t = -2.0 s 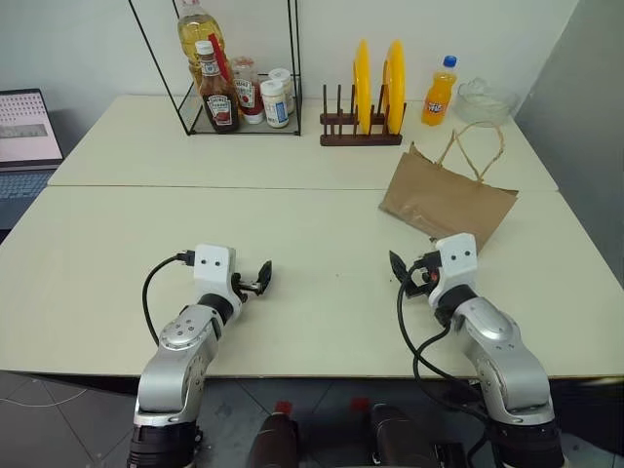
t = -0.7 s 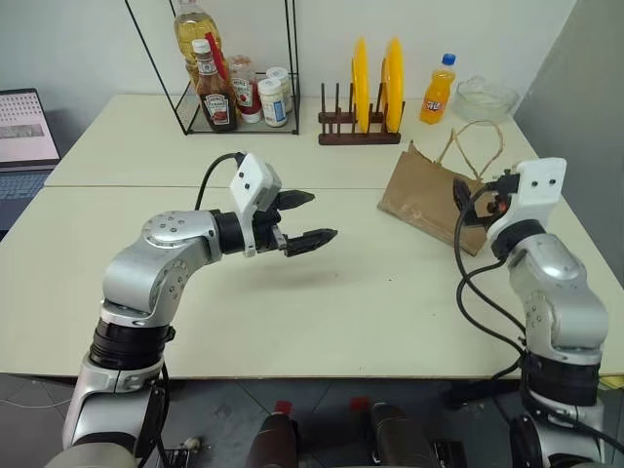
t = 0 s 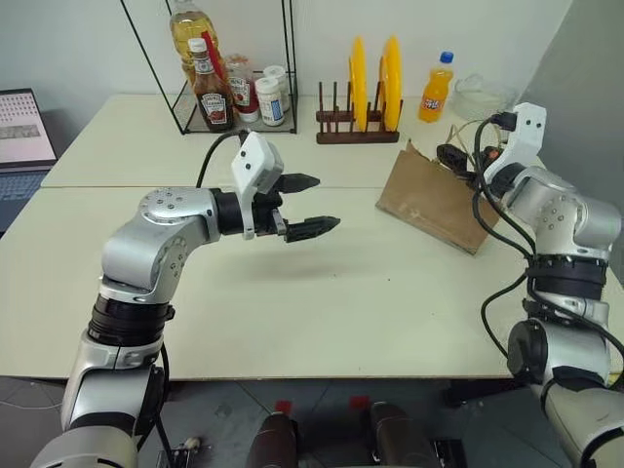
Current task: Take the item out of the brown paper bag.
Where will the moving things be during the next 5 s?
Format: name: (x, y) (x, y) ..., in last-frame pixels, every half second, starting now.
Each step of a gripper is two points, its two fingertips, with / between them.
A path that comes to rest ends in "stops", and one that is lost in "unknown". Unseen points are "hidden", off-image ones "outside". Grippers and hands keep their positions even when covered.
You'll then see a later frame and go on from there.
brown paper bag: (447, 198) (447, 198) (444, 198) (422, 192) (354, 186) (295, 204) (286, 222) (288, 216) (293, 208) (300, 202) (301, 203)
left gripper: (340, 220)/(320, 181) (341, 222)/(321, 181) (338, 222)/(317, 180) (334, 222)/(310, 183) (308, 221)/(277, 188) (264, 231)/(225, 206) (265, 238)/(224, 213) (264, 232)/(224, 206) (265, 231)/(225, 205) (269, 229)/(229, 203) (273, 229)/(233, 202)
right gripper: (437, 150)/(449, 145) (422, 148)/(427, 143) (426, 149)/(427, 145) (407, 141)/(408, 138) (335, 132)/(336, 129) (264, 153)/(265, 150) (254, 179)/(255, 176) (260, 170)/(262, 167) (265, 161)/(267, 158) (268, 163)/(270, 159) (263, 172)/(284, 137)

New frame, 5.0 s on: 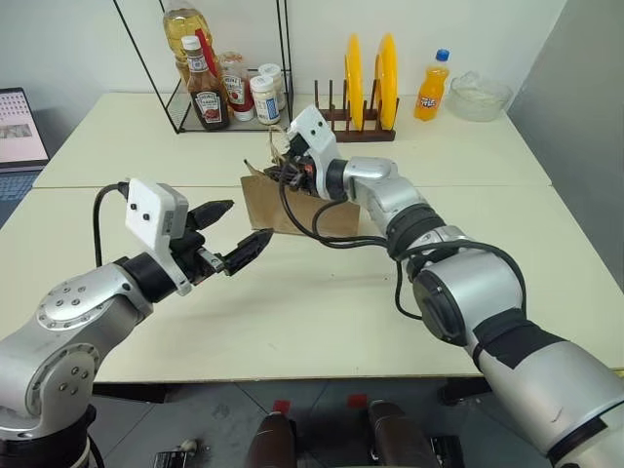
brown paper bag: (301, 203) (303, 201) (306, 200) (311, 200) (307, 206) (297, 213) (291, 260) (291, 260) (291, 260) (291, 260) (290, 254)
left gripper: (273, 229)/(233, 202) (282, 225)/(244, 198) (270, 201)/(232, 174) (246, 161)/(207, 135) (253, 161)/(224, 132) (266, 184)/(252, 150) (276, 254)/(262, 214) (247, 323)/(254, 269) (258, 347)/(270, 295) (293, 312)/(294, 289) (289, 282)/(293, 272)
right gripper: (263, 172)/(284, 137) (282, 166)/(307, 135) (313, 173)/(342, 146) (351, 195)/(390, 173) (372, 211)/(414, 194) (383, 221)/(425, 208) (385, 216)/(425, 204) (379, 231)/(414, 210) (376, 244)/(409, 219) (375, 270)/(402, 236) (347, 296)/(356, 258)

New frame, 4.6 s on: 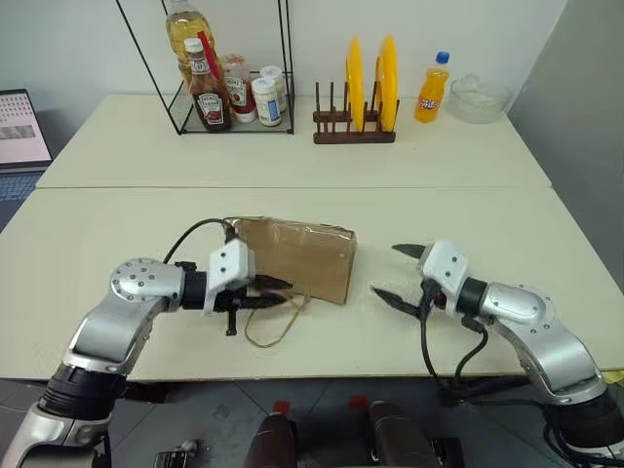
brown paper bag: (291, 260) (290, 252) (290, 244) (290, 237) (294, 235) stops
left gripper: (288, 299)/(293, 286) (289, 278)/(293, 268) (291, 256)/(293, 251) (292, 241)/(293, 239) (291, 234)/(291, 232) (292, 198)/(292, 195) (294, 154)/(293, 150) (290, 147)/(289, 143) (293, 139)/(292, 136) (293, 143)/(292, 139) (294, 146)/(293, 142)
right gripper: (371, 288)/(392, 247) (341, 298)/(347, 261) (310, 308)/(301, 275) (290, 308)/(273, 282) (294, 296)/(288, 287) (302, 301)/(301, 298) (307, 312)/(306, 310) (307, 312)/(305, 308) (311, 313)/(306, 296) (328, 295)/(332, 269) (334, 274)/(343, 245)

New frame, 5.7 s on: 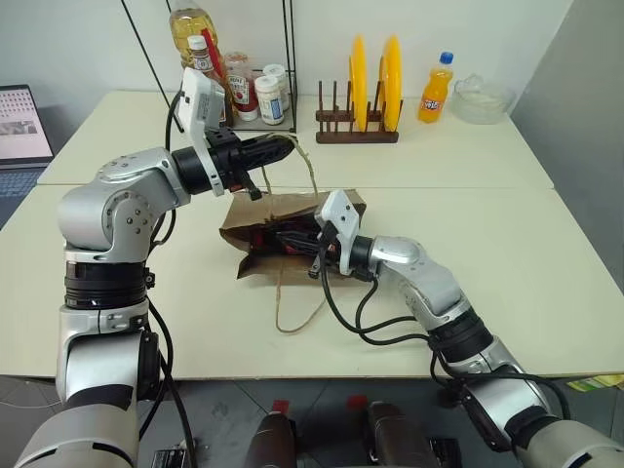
brown paper bag: (296, 236) (301, 240) (304, 245) (305, 244) (306, 240) (308, 239) (305, 231) (302, 228) (302, 228) (300, 220) (294, 214)
cola bottle with red cap: (295, 240) (299, 241) (301, 243) (302, 241) (305, 236) (336, 237) (390, 168) (472, 232) (466, 244) (462, 241) (462, 239)
left gripper: (294, 145)/(293, 141) (297, 146)/(296, 142) (299, 147)/(298, 143) (300, 147)/(299, 143) (299, 145)/(298, 141) (297, 148)/(296, 145) (294, 150)/(293, 147) (292, 149)/(291, 146) (291, 152)/(290, 149) (273, 146)/(271, 142) (240, 141)/(211, 129)
right gripper: (277, 236)/(276, 226) (297, 245)/(293, 225) (312, 259)/(309, 225) (313, 257)/(311, 225) (320, 255)/(321, 216) (354, 260)/(360, 216) (394, 202)/(419, 159) (470, 251)/(487, 223) (465, 263)/(482, 230) (472, 246)/(475, 195) (426, 255)/(457, 228)

